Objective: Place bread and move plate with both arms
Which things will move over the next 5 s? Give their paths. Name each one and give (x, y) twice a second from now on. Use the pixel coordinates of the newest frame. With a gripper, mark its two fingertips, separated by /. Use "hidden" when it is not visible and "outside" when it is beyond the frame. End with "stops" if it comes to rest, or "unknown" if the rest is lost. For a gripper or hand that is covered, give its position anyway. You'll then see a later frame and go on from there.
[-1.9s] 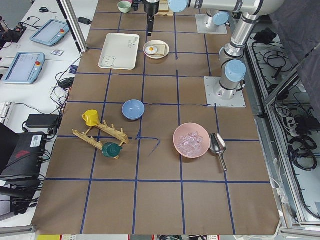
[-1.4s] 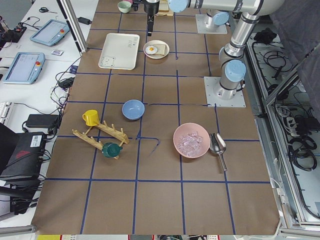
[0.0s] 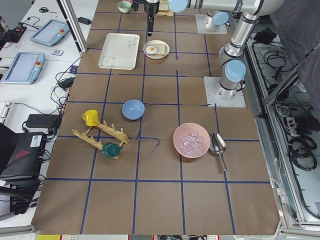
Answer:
robot's right gripper: outside outside outside outside (156, 5)/outside (159, 12)/(160, 4) (160, 12)/(161, 5) (160, 12)/(161, 6) (161, 12)/(161, 7) stops

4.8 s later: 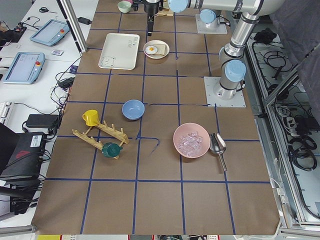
slice of bread: (162, 7) hidden hidden hidden (159, 25) (160, 31) (160, 37) (160, 41) (159, 44) stops
robot's right gripper: (161, 10)/(161, 9) (161, 7)/(161, 6) (159, 1)/outside outside (157, 22)/(158, 21) (162, 34)/(163, 33) (160, 38)/(161, 37) (159, 40)/(159, 39) (157, 42)/(158, 38) (152, 40)/(156, 33) (140, 22)/(143, 15)

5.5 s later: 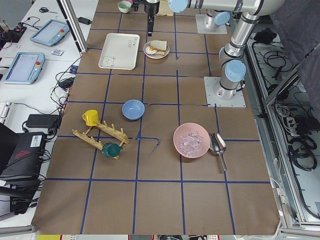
cream plate with fried egg and bread: (157, 49) (157, 49) (157, 49) (157, 49) (157, 49) (157, 49) (157, 49) (157, 49) (156, 49) (155, 49) (147, 48)
robot's left gripper: (149, 36)/(149, 26) (150, 36)/(149, 26) (151, 36)/(150, 26) (151, 36)/(151, 26) (150, 42)/(150, 32) (150, 56)/(148, 45) (154, 61)/(152, 50) (157, 62)/(155, 54) (158, 61)/(157, 58) (155, 58)/(155, 57) (145, 53)/(145, 52)
robot's right gripper: (137, 1)/outside outside outside stops

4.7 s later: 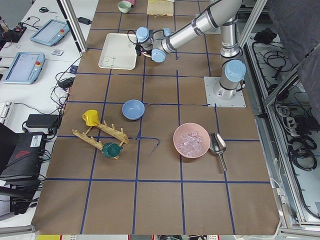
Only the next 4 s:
cream plate with fried egg and bread: (154, 49) (143, 48) (131, 48) (125, 48) (122, 49) (120, 50) stops
robot's left gripper: (153, 57)/(153, 56) (140, 52)/(140, 51) (128, 54)/(128, 53) (124, 57)/(123, 56) (123, 59)/(122, 58) (124, 58)/(122, 49) (134, 44)/(132, 33) (148, 35)/(146, 25) (156, 37)/(155, 27)

